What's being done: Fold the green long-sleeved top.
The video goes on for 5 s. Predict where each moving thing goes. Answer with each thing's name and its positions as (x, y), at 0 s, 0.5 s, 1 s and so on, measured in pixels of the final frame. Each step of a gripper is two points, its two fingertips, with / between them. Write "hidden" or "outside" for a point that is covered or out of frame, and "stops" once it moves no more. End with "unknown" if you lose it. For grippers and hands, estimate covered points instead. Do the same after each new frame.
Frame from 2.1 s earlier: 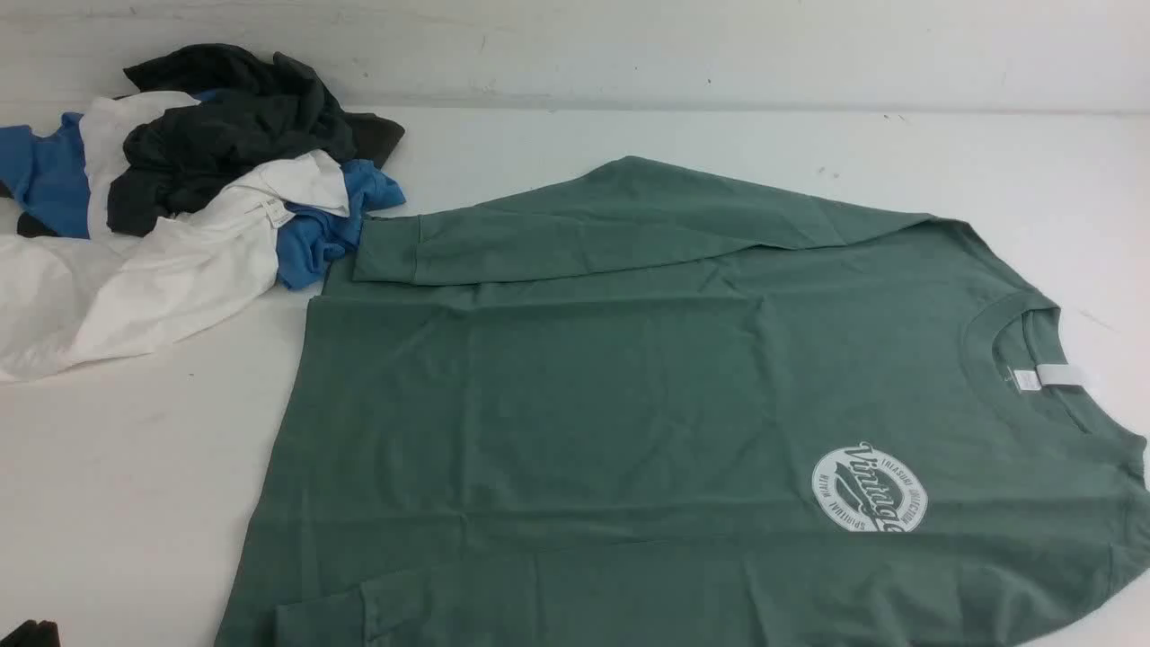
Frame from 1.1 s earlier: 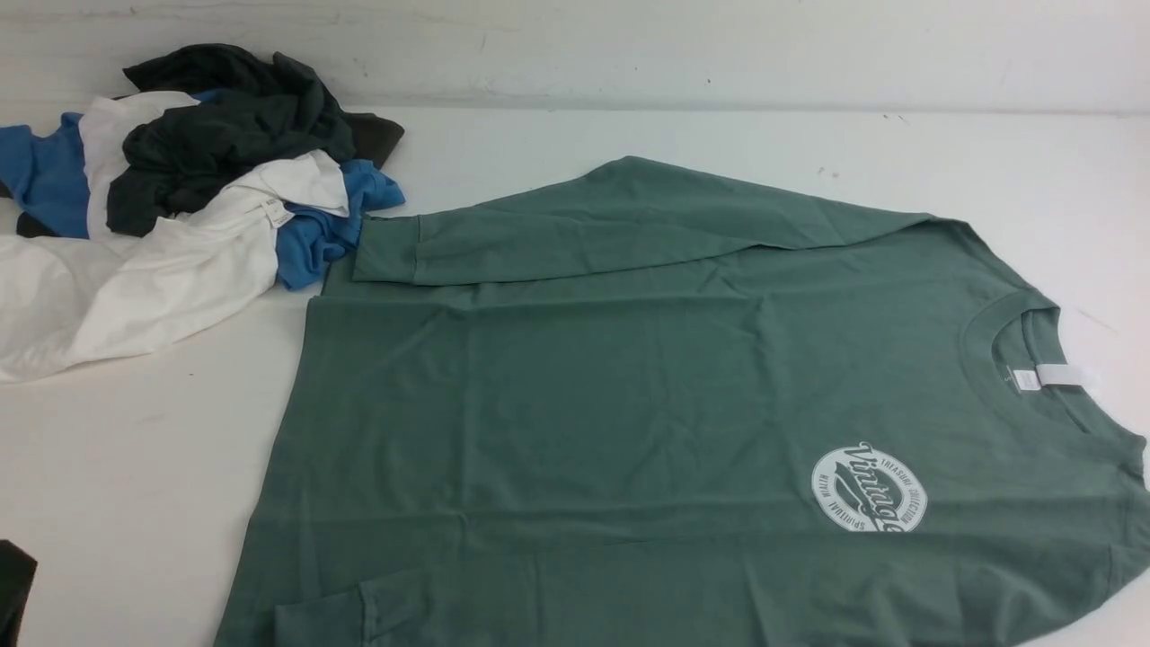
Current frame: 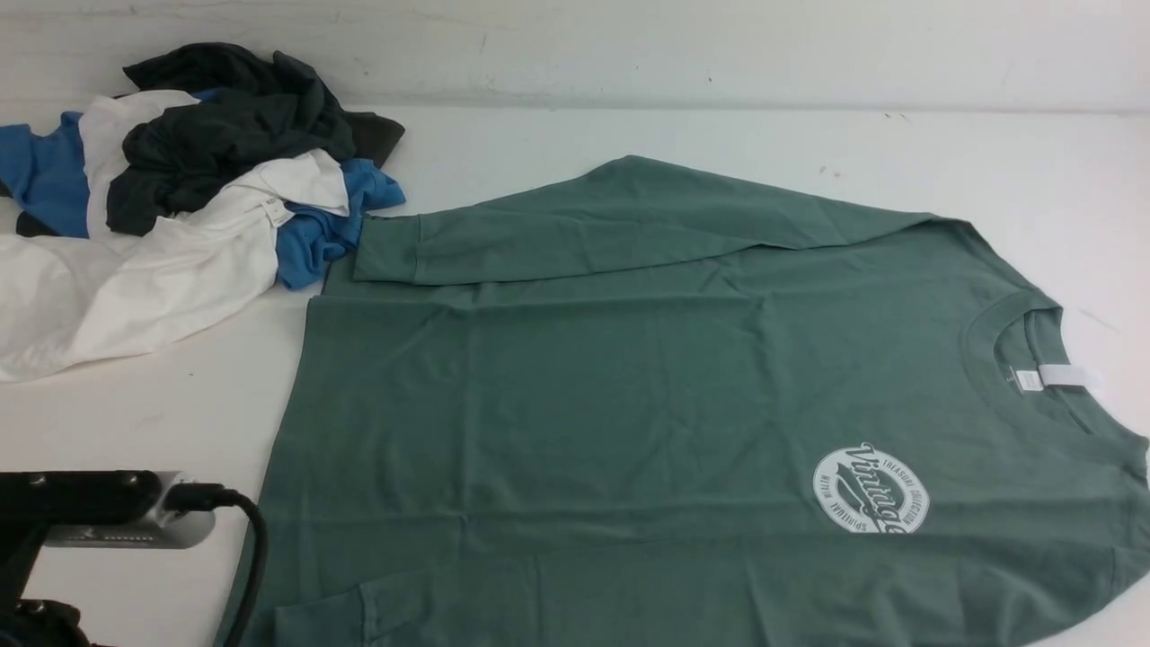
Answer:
green long-sleeved top: (674, 435) (674, 435) (674, 435) (673, 435) (668, 436) (663, 432) (656, 426) stops
robot's left gripper: outside outside (264, 617)/(302, 626) (279, 622)/(340, 632) (300, 596)/(307, 597) (336, 306)/(344, 307) (359, 268)/(366, 270) (359, 276)/(369, 280) (301, 247)/(355, 262) (277, 330)/(278, 330) (255, 509)/(256, 509)
robot's right gripper: outside (1139, 548)/(1139, 548) (1067, 596)/(1067, 595) (1067, 590)/(1067, 590) (1067, 589)/(1067, 589) (1066, 587)/(1066, 587) (1055, 582)/(1055, 582) (1056, 586)/(1056, 586) (1067, 578)/(1068, 578) (848, 532)/(848, 532) (808, 572)/(809, 571)

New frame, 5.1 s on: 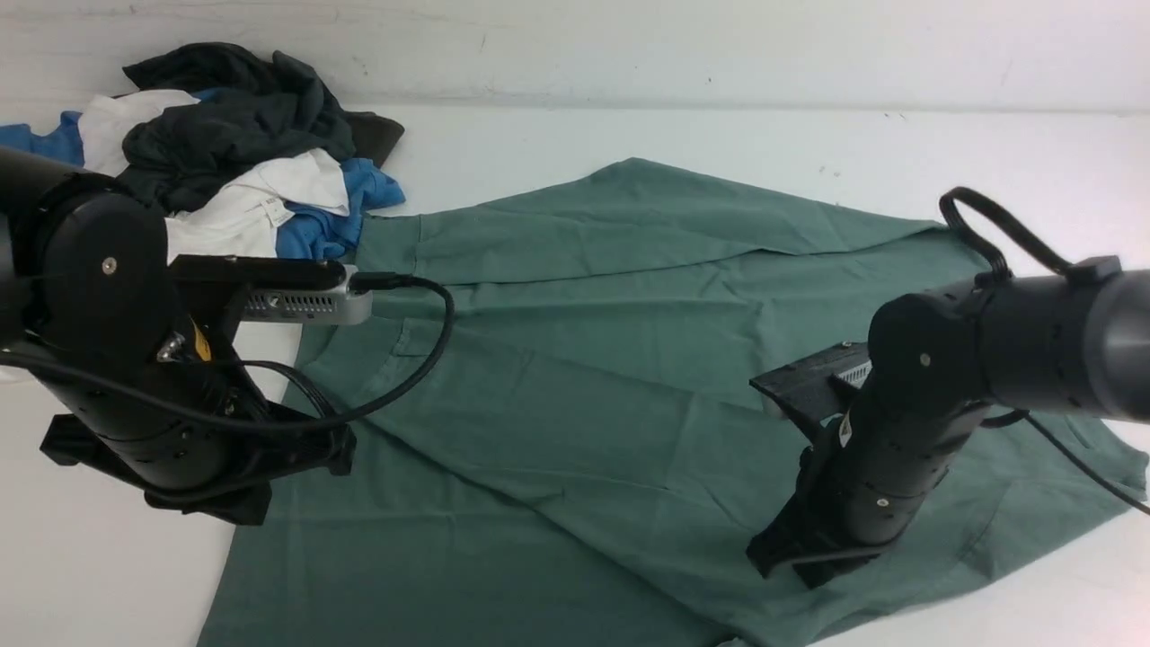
green long-sleeved top: (654, 424) (683, 446) (713, 468) (719, 473) (719, 473) (719, 473) (718, 481) (712, 492) stops
robot's left gripper: (254, 505)/(255, 506) (255, 481)/(256, 481) (334, 312)/(334, 312) (380, 304)/(425, 306) (393, 320)/(441, 321) (413, 305)/(417, 305) (381, 244)/(386, 244) (321, 439)/(327, 439) (308, 503)/(316, 503) (283, 516)/(329, 521) (441, 508)/(441, 508)
robot's right gripper: (816, 582)/(817, 581) outside outside outside (986, 645)/(986, 645) (979, 635)/(980, 635) (1045, 470)/(1046, 469) (1054, 473)/(1055, 473) (1032, 476)/(1033, 475) (1004, 420)/(1005, 420) (827, 294)/(828, 294)

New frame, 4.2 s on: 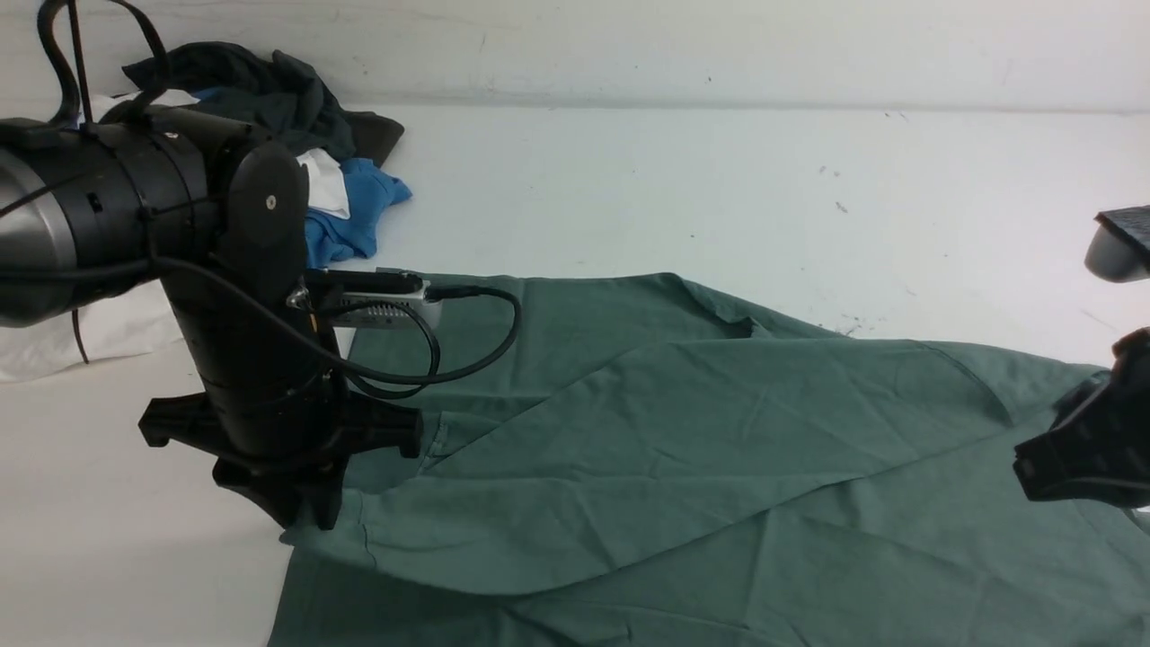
robot's left gripper: (298, 513)/(326, 514) (319, 508)/(338, 510) (481, 542)/(482, 542) (499, 552)/(500, 552) (500, 558)/(501, 558) (482, 533)/(483, 534) outside outside outside outside outside
robot's right gripper: (1032, 479)/(1033, 479) (919, 341)/(920, 341) (784, 304)/(785, 304) (738, 339)/(738, 339) (782, 277)/(783, 277) (801, 236)/(802, 236) (949, 305)/(949, 305) (1003, 561)/(1003, 561) (918, 623)/(918, 623) (925, 626)/(925, 625) outside

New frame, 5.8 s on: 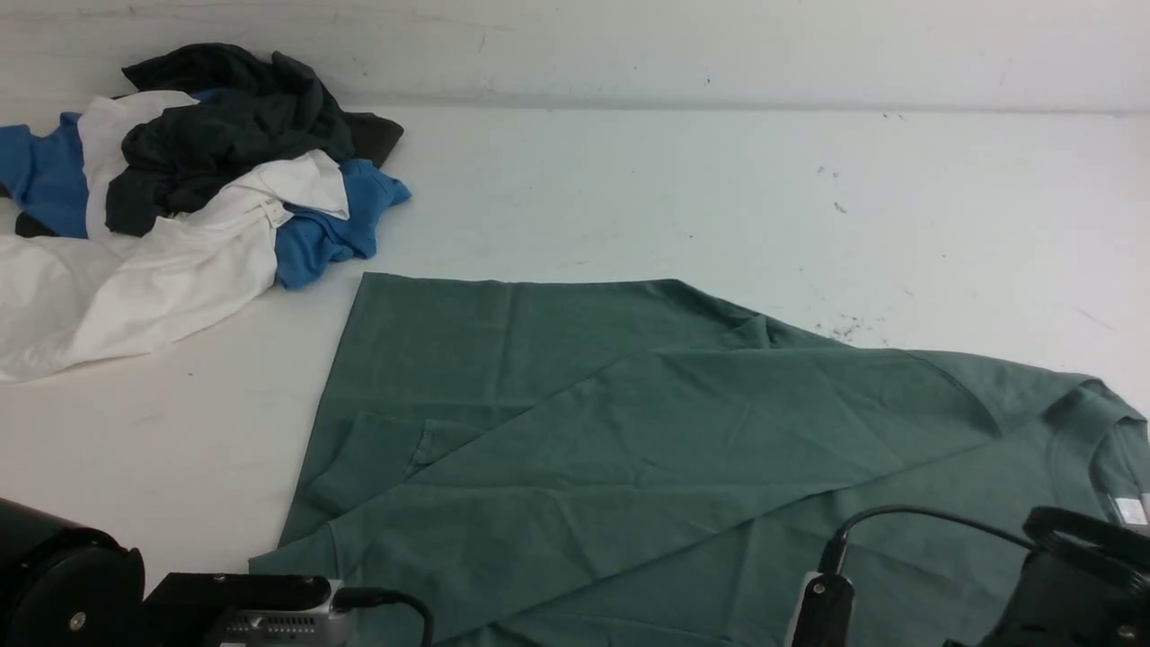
green long-sleeved top: (690, 505) (684, 513) (679, 439) (677, 402) (676, 379) stops
robot's left gripper: outside outside (269, 318)/(274, 318) (321, 221)/(325, 220) (352, 258)/(355, 257) (321, 252)/(350, 245) (464, 294)/(466, 294) (468, 328)/(469, 328) (479, 300)/(480, 300) (486, 233)/(486, 233) (462, 291)/(462, 291)
robot's right gripper: outside outside (932, 381)/(936, 375) (854, 271)/(858, 267) (771, 277)/(775, 273) (743, 288)/(780, 264) (796, 283)/(816, 274) (784, 292)/(784, 292) (696, 426)/(696, 426) (681, 431)/(681, 431) (780, 338)/(781, 338)

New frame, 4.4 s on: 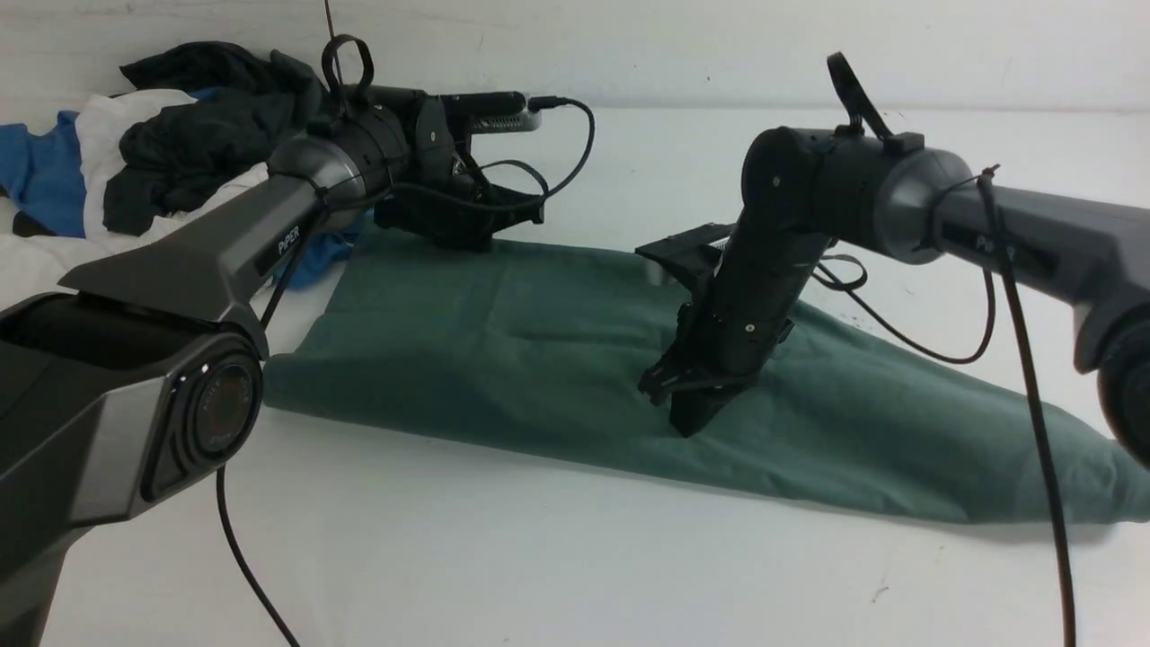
robot's left gripper: (492, 241)/(493, 241) (462, 272)/(462, 272) (423, 403)/(424, 403) (412, 404)/(413, 404) (411, 405)/(411, 405) (417, 407)/(417, 407) (406, 362)/(406, 362) (397, 384)/(398, 384) (359, 434)/(359, 434) (298, 378)/(299, 378) (267, 451)/(268, 451)
robot's right gripper: (680, 431)/(680, 431) (738, 372)/(738, 372) (1006, 360)/(1008, 360) (1040, 406)/(1094, 409) (1030, 427)/(1038, 428) (1075, 375)/(1084, 374) (1095, 336)/outside (1050, 485)/(1050, 485) outside outside (1096, 416)/outside

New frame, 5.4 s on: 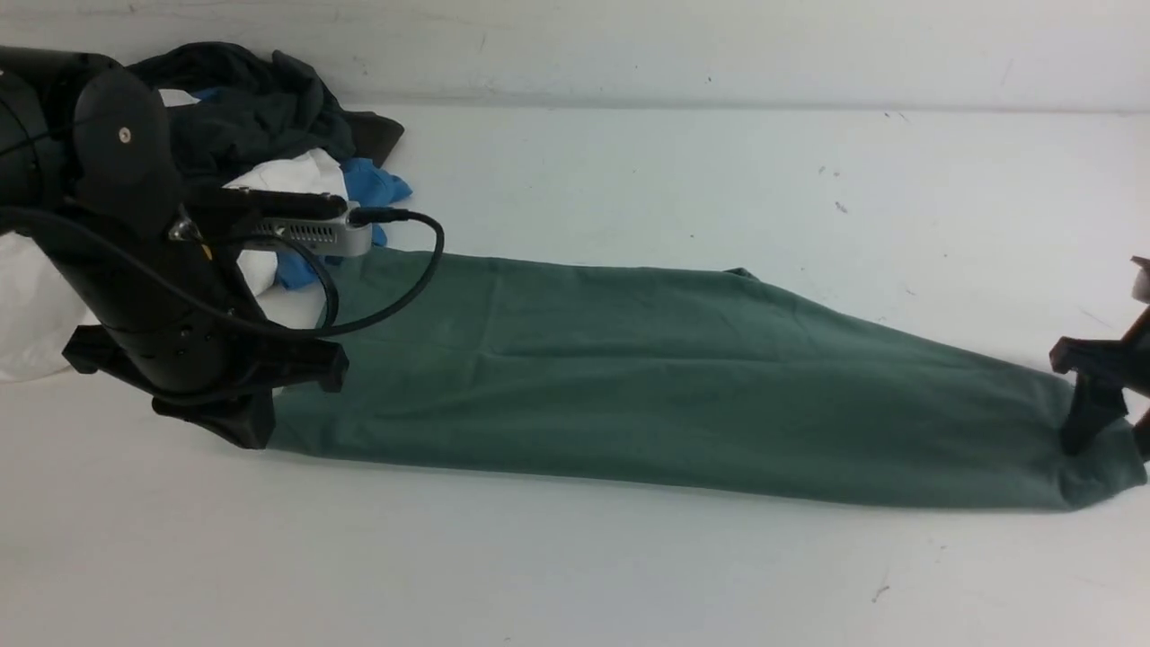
green long-sleeved top: (670, 383) (769, 397) (723, 384) (689, 378) (673, 382) (657, 387) (647, 390) (647, 392) (647, 393) (629, 395) (586, 399)
robot's left gripper: (259, 434)/(260, 434) (181, 406)/(182, 406) (151, 393)/(152, 393) (167, 396)/(168, 396) (167, 396)/(168, 396) (172, 387)/(173, 387) (325, 365)/(326, 365) (430, 344)/(471, 339) (479, 358)/(497, 355) (466, 342)/(469, 342) (405, 341)/(408, 341)
robot's right gripper: (1069, 453)/(1114, 465) outside (987, 118)/(993, 118) (614, 250)/(619, 250) (490, 335)/(505, 336) (454, 355)/(514, 353) (753, 291)/(754, 291) (751, 332)/(751, 332) (741, 333)/(741, 333) (740, 333)/(740, 333) (733, 346)/(733, 346)

